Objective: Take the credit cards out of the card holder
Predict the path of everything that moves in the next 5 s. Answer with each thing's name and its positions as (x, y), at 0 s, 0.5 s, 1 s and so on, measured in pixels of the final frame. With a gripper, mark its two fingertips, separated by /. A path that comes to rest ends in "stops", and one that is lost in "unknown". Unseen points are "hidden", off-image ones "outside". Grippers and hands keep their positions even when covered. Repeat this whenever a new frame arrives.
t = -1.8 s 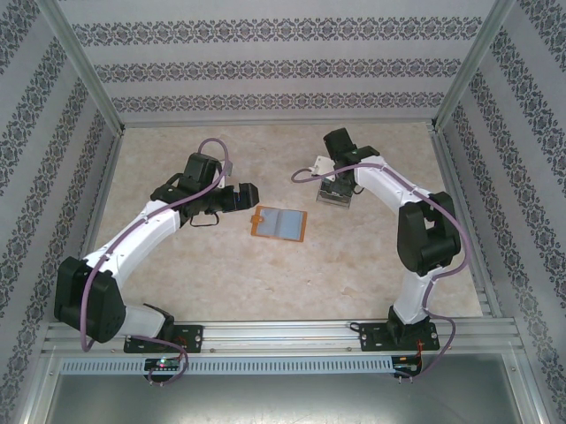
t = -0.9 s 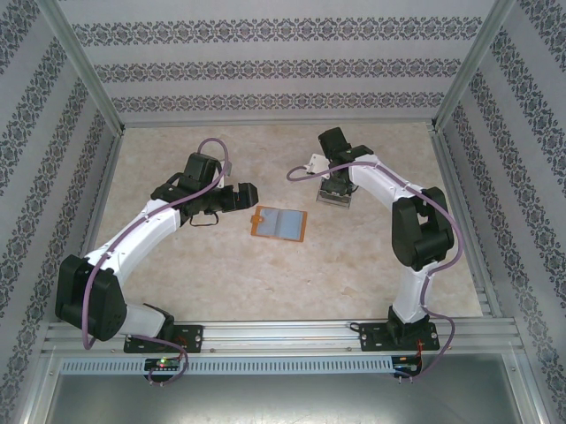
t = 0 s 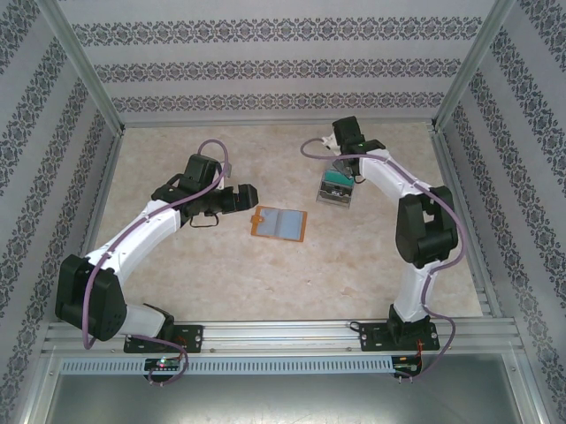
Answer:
robot's left gripper: (215, 199)/(244, 193) (228, 211)/(247, 206) (248, 221)/(259, 219) (248, 223)/(260, 221) (248, 220)/(260, 218) (246, 220)/(257, 217) (249, 223)/(264, 220) (254, 224)/(270, 221) (244, 221)/(260, 218) (244, 223)/(260, 220) (255, 225)/(271, 221)
robot's right gripper: (353, 157)/(354, 156) (331, 169)/(331, 169) (304, 224)/(304, 224) (301, 228)/(302, 228) stops

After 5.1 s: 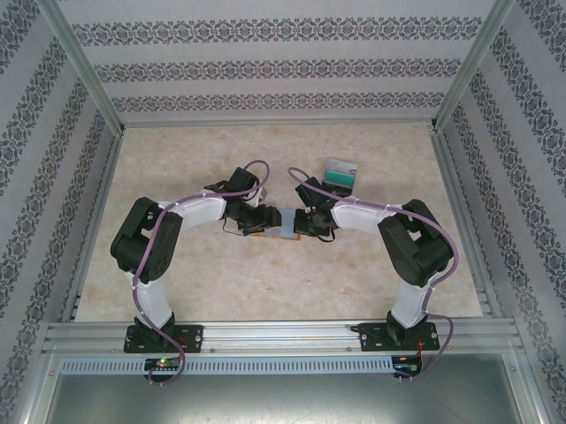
robot's left gripper: (255, 225)/(271, 221) (273, 217)/(285, 214) (257, 215)/(265, 213) (242, 217)/(243, 217) stops
robot's right gripper: (299, 227)/(299, 227) (303, 223)/(304, 223) (300, 215)/(300, 215) (275, 211)/(276, 212) (273, 215)/(274, 215) (270, 218)/(272, 219) (268, 218)/(271, 219) (272, 219)/(273, 219) (281, 217)/(282, 218) (277, 217)/(281, 219) (281, 218)/(282, 218)

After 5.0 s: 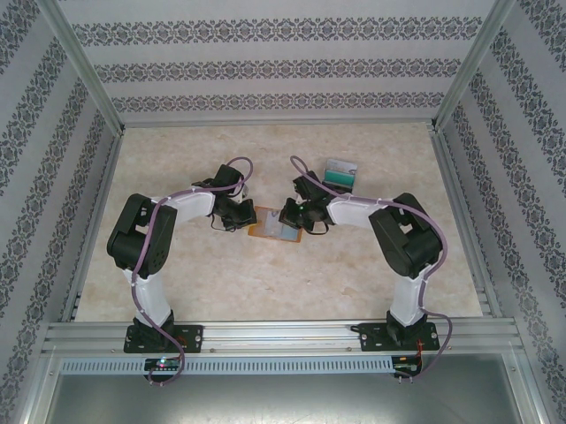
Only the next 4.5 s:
white patterned credit card: (273, 223) hidden hidden hidden hidden hidden (341, 167) stops
robot's left gripper: (245, 219)/(245, 219) (244, 220)/(244, 220) (229, 198)/(249, 191) (213, 188)/(242, 179) (206, 194)/(236, 185) (204, 195)/(234, 186) (204, 197)/(234, 188) (202, 199)/(233, 190) (174, 195)/(206, 185) (133, 210)/(163, 199)
robot's right gripper: (281, 218)/(281, 218) (298, 212)/(299, 212) (316, 185)/(317, 185) (341, 165)/(341, 165) (340, 163)/(340, 162) (340, 164)/(340, 163) (345, 158)/(348, 152) (356, 147)/(363, 141) (355, 182)/(389, 177) (368, 198)/(400, 198)

